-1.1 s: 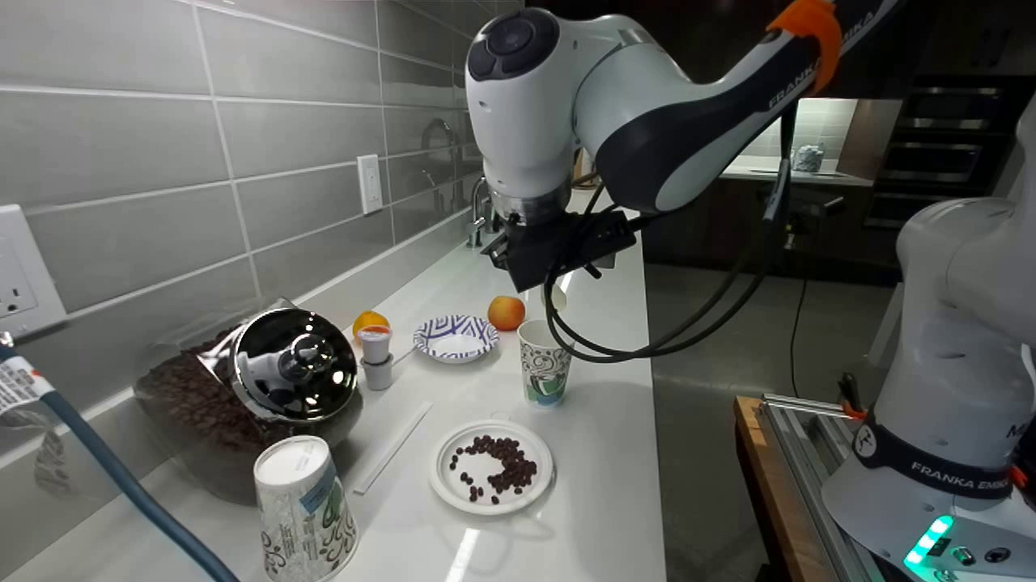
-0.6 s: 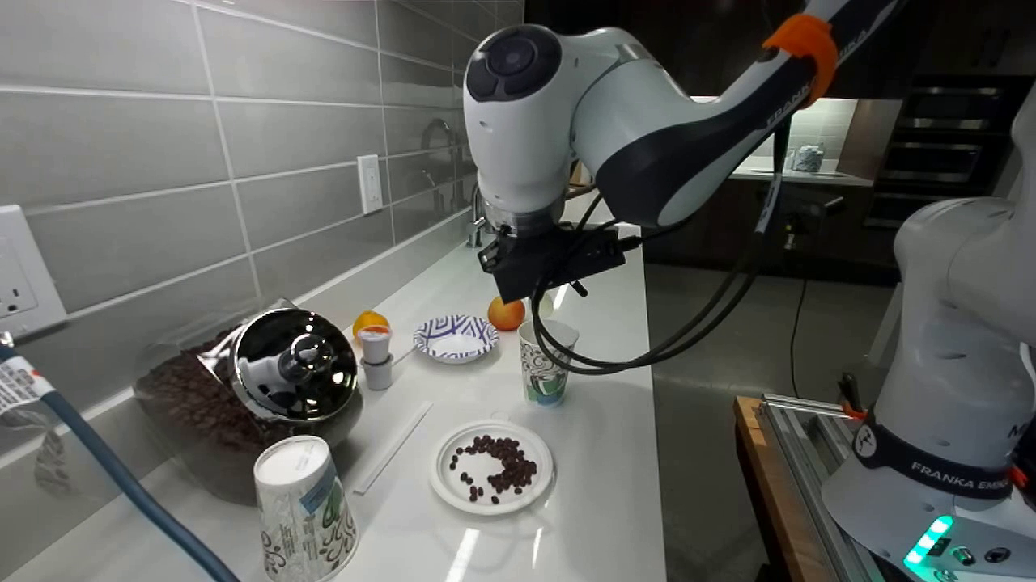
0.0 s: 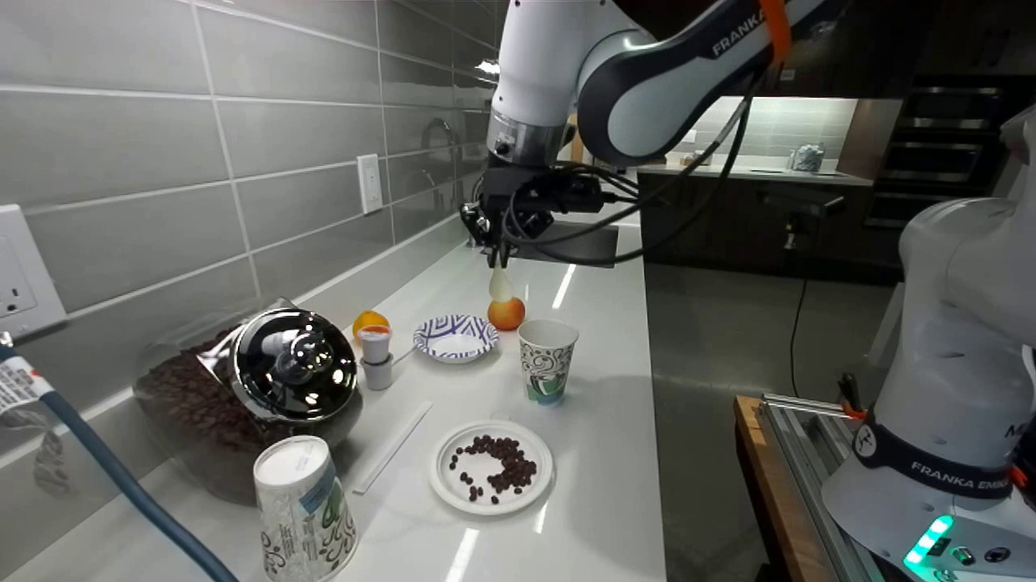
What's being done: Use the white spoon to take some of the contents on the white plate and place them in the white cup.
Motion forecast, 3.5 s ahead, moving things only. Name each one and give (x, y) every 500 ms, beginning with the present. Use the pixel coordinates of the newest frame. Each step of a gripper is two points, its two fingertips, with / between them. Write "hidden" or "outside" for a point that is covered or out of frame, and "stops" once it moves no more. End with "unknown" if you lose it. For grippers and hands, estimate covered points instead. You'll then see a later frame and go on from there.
white plastic spoon: (500, 276) (461, 305) (448, 341) (444, 373) (439, 391) (448, 395) (448, 401) (447, 404)
gripper: (500, 264)/(491, 263) (461, 300)/(452, 298) (450, 333)/(441, 330) (452, 369)/(443, 366) (444, 388)/(435, 387) (455, 389)/(446, 388) (477, 376)/(444, 381) (509, 333)/(459, 360)

